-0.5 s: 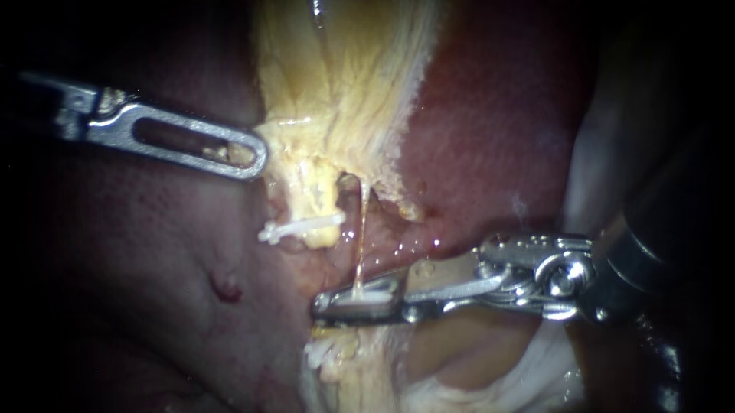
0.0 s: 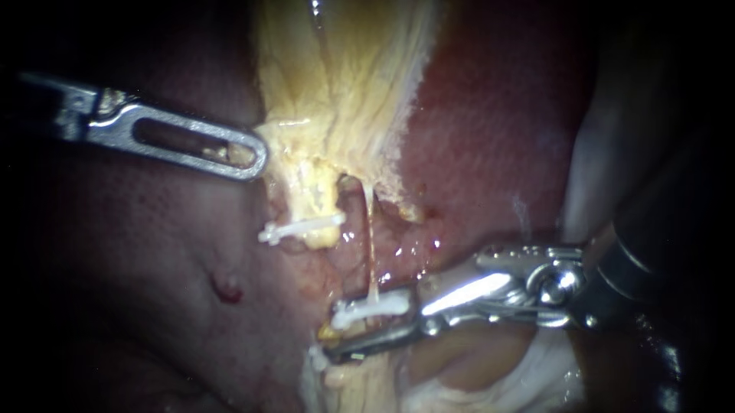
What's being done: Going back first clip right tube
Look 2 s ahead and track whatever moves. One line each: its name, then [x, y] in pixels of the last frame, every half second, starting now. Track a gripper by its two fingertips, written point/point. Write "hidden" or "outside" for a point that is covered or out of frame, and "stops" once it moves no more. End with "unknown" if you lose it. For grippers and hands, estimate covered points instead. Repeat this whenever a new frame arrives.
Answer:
white surgical clip: [371, 309] [373, 283] [374, 283] [379, 282] [386, 280]
white surgical clip: [301, 228] [301, 228] [301, 228] [317, 237] [341, 243]
yellow gallbladder with ducts: [340, 98] [340, 98] [340, 98] [347, 99] [356, 100]
left gripper: [266, 156]/[263, 162] [266, 156]/[263, 162] [266, 157]/[263, 163] [283, 171]/[279, 177] [316, 184]/[313, 190]
right gripper: [338, 306]/[323, 354] [345, 265]/[336, 326] [411, 231]/[410, 301] [431, 214]/[432, 285] [444, 205]/[445, 275]

